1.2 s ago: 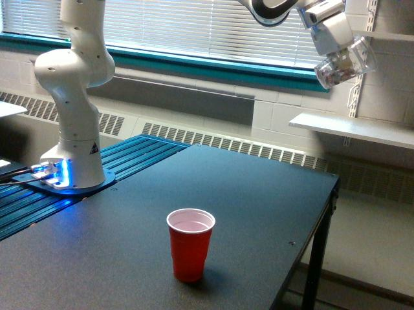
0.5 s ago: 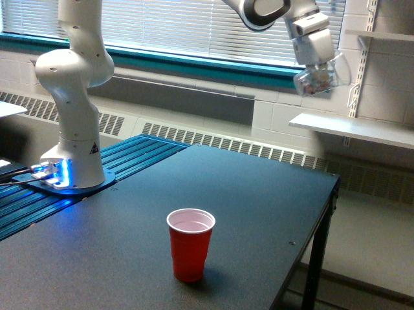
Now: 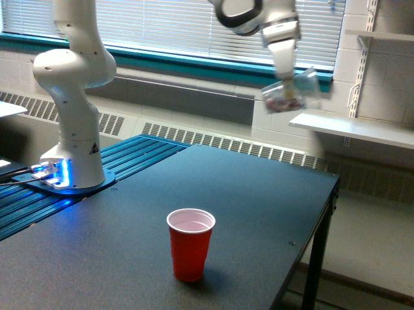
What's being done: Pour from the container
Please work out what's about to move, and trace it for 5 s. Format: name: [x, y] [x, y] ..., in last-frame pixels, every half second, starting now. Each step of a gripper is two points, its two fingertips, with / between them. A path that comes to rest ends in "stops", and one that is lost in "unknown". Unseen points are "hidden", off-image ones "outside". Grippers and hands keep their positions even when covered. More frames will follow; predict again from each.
clear plastic cup: [292, 92] [253, 111] [217, 124] [185, 141] [164, 158] [170, 161] [175, 165] [176, 170] [178, 174] [185, 176] [190, 179]
wrapped candies: [283, 103] [243, 120] [207, 130] [174, 145] [154, 159] [160, 162] [166, 165] [167, 170] [169, 175] [177, 177] [185, 185]
gripper: [292, 94]/[292, 94] [247, 116]/[249, 116] [219, 121]/[221, 120] [177, 139]/[180, 139] [158, 153]/[161, 153] [156, 167]/[159, 166] [166, 159]/[170, 159] [166, 164]/[170, 163] [166, 166]/[170, 165] [174, 167]/[178, 166] [177, 168]/[180, 167]

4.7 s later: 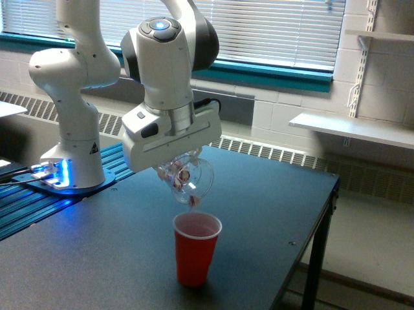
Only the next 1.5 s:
clear plastic cup: [188, 178] [191, 180] [194, 180] [197, 179]
wrapped candies: [180, 178] [188, 189] [198, 207] hidden

